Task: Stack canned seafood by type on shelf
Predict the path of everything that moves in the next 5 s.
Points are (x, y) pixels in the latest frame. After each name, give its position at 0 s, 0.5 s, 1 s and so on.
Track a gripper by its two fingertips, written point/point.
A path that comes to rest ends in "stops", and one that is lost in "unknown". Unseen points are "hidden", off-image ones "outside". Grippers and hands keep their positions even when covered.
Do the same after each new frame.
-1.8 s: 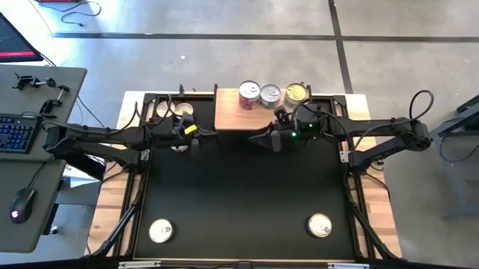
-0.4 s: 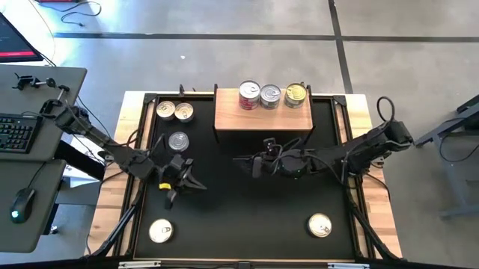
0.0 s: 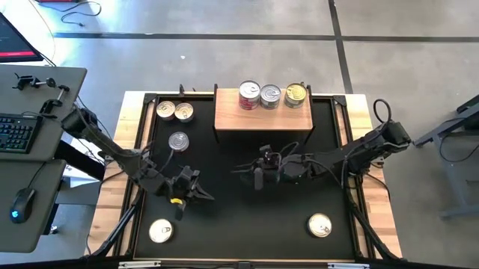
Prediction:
short gold-lid seafood can: (161, 231) (161, 231) hidden hidden hidden hidden (232, 197) stops
left gripper: (215, 198)/(213, 200) (216, 220)/(213, 225) (182, 223)/(174, 241) (175, 222)/(165, 240) (169, 221)/(157, 239) (207, 207)/(197, 223) (229, 190)/(223, 209) (222, 199)/(216, 218) (222, 202)/(216, 220) (230, 201)/(226, 214) (231, 199)/(227, 211)
right gripper: (234, 167)/(230, 172) (234, 191)/(236, 199) (239, 196)/(239, 206) (236, 200)/(238, 207) (233, 203)/(236, 208) (239, 193)/(241, 195) (243, 189)/(244, 191) (241, 191)/(245, 202) (234, 188)/(240, 205) stops

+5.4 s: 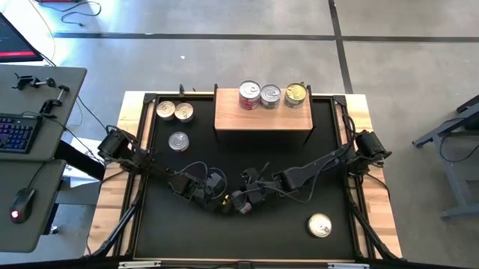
short gold-lid seafood can: (241, 203) (250, 214) (254, 219) (255, 221) (249, 218) hidden hidden (220, 152) (222, 130) (225, 115) (226, 113)
left gripper: (231, 199)/(227, 211) (222, 209)/(218, 220) (223, 213)/(218, 223) (225, 215)/(220, 225) (226, 214)/(221, 224) (227, 214)/(223, 224) (216, 183)/(211, 194) (180, 155)/(181, 180) (163, 136)/(175, 163) (176, 138)/(181, 147) (179, 138)/(180, 142)
right gripper: (236, 194)/(247, 211) (245, 205)/(256, 223) (250, 210)/(259, 228) (252, 211)/(261, 230) (245, 209)/(254, 227) (238, 206)/(246, 223) (242, 198)/(249, 215) (225, 153)/(227, 172) (223, 120)/(223, 140) (226, 105)/(224, 126) (227, 102)/(224, 124)

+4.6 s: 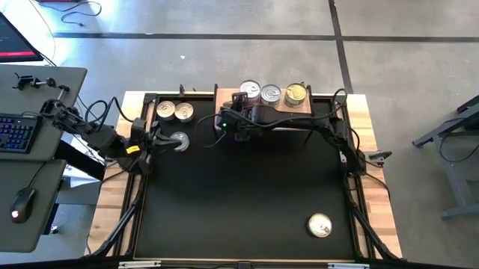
short gold-lid seafood can: (184, 113) (184, 113) (184, 113) (184, 113) (184, 113) (184, 113) (184, 113) (184, 113) (184, 112) (189, 116) (196, 134)
left gripper: (180, 140)/(182, 143) (179, 138)/(180, 142) (177, 137)/(178, 140) (182, 133)/(183, 136) (189, 130)/(189, 131) (191, 130)/(191, 132) (192, 125)/(191, 130) (192, 111)/(190, 124) (188, 102)/(186, 122) (192, 106)/(189, 125) (201, 124)/(195, 143)
right gripper: (227, 102)/(224, 123) (227, 102)/(224, 125) (227, 102)/(224, 126) (228, 102)/(223, 127) (230, 101)/(222, 126) (232, 98)/(222, 121) (234, 94)/(224, 116) (239, 92)/(229, 114) (247, 94)/(237, 114) (255, 94)/(245, 114) (259, 94)/(248, 114)

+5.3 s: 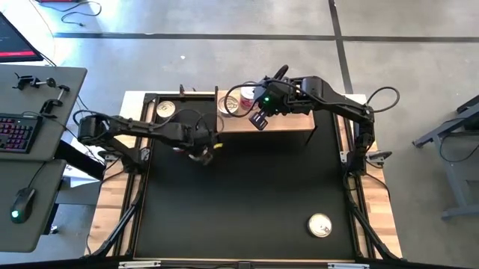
short gold-lid seafood can: (198, 152) (205, 173) (222, 189) (223, 194) stops
left gripper: (204, 143)/(195, 161) (211, 164)/(203, 182) (228, 180)/(219, 199) (231, 182)/(215, 195) (217, 158)/(207, 178) (218, 136)/(213, 152) (219, 126)/(217, 135) (222, 126)/(221, 129) (225, 162)/(222, 167) (210, 207)/(206, 214) (206, 203)/(203, 211)
right gripper: (259, 94)/(248, 114) (260, 100)/(251, 120) (249, 136)/(248, 151) (263, 167)/(269, 180) (270, 139)/(275, 149) (280, 102)/(282, 115) (285, 90)/(291, 104) (286, 97)/(294, 111) (272, 151)/(274, 161) (250, 182)/(255, 192) (228, 185)/(236, 203)

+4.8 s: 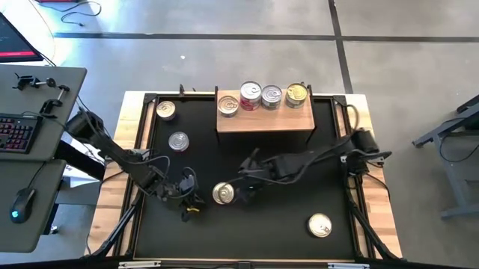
short gold-lid seafood can: (223, 194) (223, 194) (223, 194) (223, 193) (223, 191) (225, 188) (229, 186) (231, 187) (234, 188) hidden hidden
left gripper: (206, 203)/(202, 210) (208, 205)/(204, 212) (216, 209)/(211, 217) (218, 204)/(214, 212) (221, 199)/(216, 208) (224, 194)/(220, 204) (230, 189)/(226, 199) (217, 189)/(213, 198) (193, 191)/(189, 199) (199, 182)/(197, 185) (201, 180)/(199, 184)
right gripper: (233, 187)/(240, 204) (222, 182)/(231, 202) (220, 183)/(230, 203) (220, 183)/(229, 202) (219, 182)/(229, 200) (221, 179)/(231, 197) (225, 177)/(234, 195) (227, 178)/(235, 196) (231, 179)/(236, 198) (224, 175)/(231, 194) (223, 175)/(231, 194)

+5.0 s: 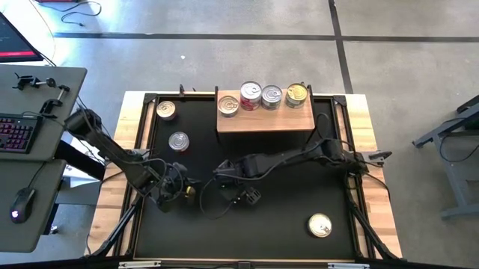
short gold-lid seafood can: hidden hidden hidden (227, 137) (225, 105) (224, 96) (224, 97) (224, 98) stops
left gripper: (201, 180)/(199, 184) (203, 184)/(201, 188) (204, 189)/(203, 192) (198, 170)/(198, 172) stops
right gripper: (223, 175)/(231, 194) (222, 170)/(229, 189) (221, 166)/(227, 185) (227, 127)/(227, 146) (226, 95)/(224, 115) (225, 86)/(223, 106) (225, 87)/(222, 108) (225, 88)/(222, 109) (226, 88)/(222, 111) (227, 88)/(223, 117) (229, 89)/(224, 120)

